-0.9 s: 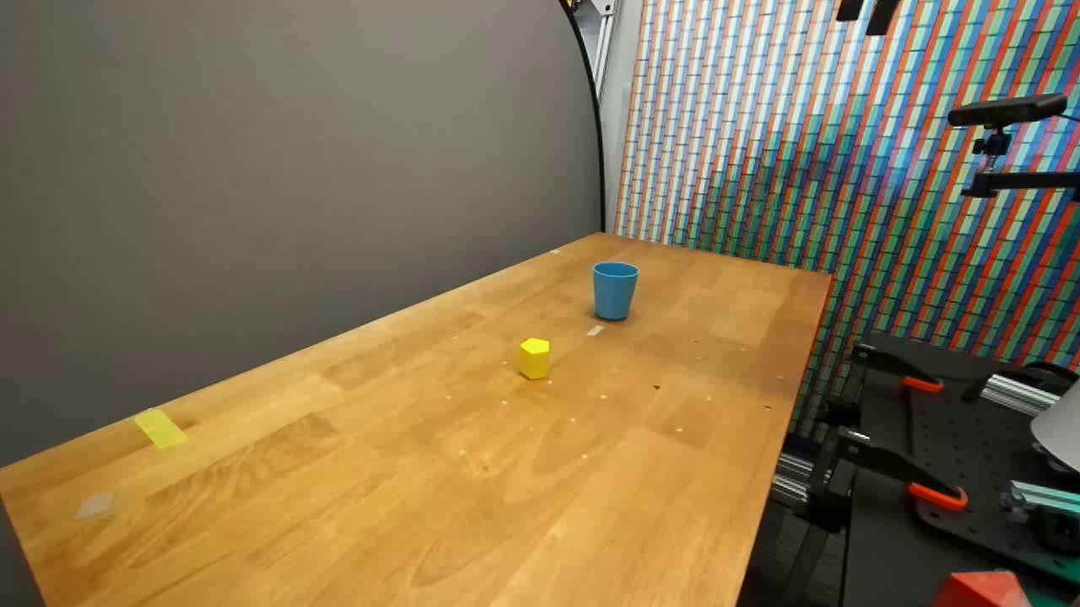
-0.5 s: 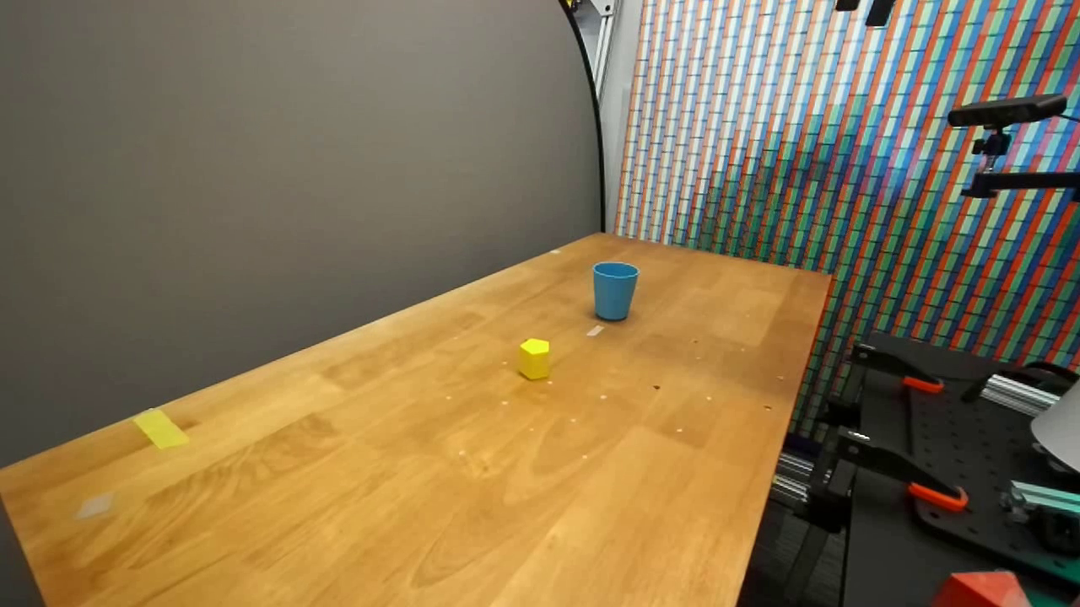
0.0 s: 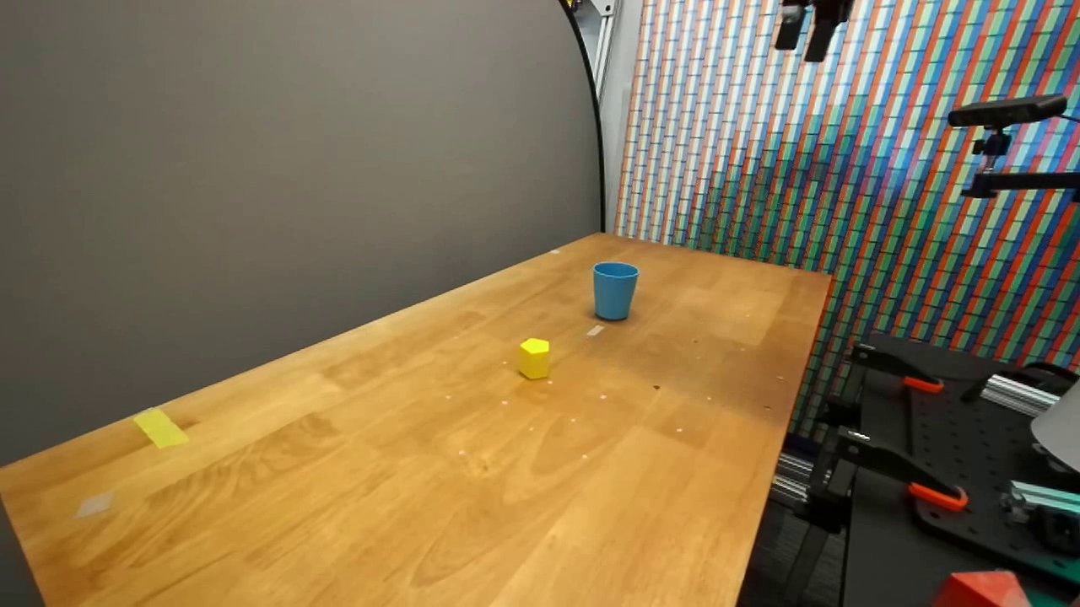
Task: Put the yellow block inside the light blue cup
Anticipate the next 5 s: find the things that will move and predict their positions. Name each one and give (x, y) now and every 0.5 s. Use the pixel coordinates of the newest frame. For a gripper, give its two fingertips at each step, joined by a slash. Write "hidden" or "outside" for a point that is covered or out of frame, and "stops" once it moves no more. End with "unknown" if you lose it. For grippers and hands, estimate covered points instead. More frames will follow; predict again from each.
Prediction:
yellow block: (535, 359) (535, 359) (535, 359) (535, 359) (535, 359) (536, 359) (543, 336) (562, 257) (599, 216) (618, 246) hidden
gripper: (812, 62)/(785, 53) (687, 173)/(665, 176) (604, 273)/(580, 289) (568, 313)/(543, 333) (555, 343)/(533, 368) (537, 352)/(519, 378) (555, 353)/(545, 367) (569, 264)/(554, 274) (606, 219)/(587, 226) (630, 249)/(610, 257) (625, 243)/(589, 257)

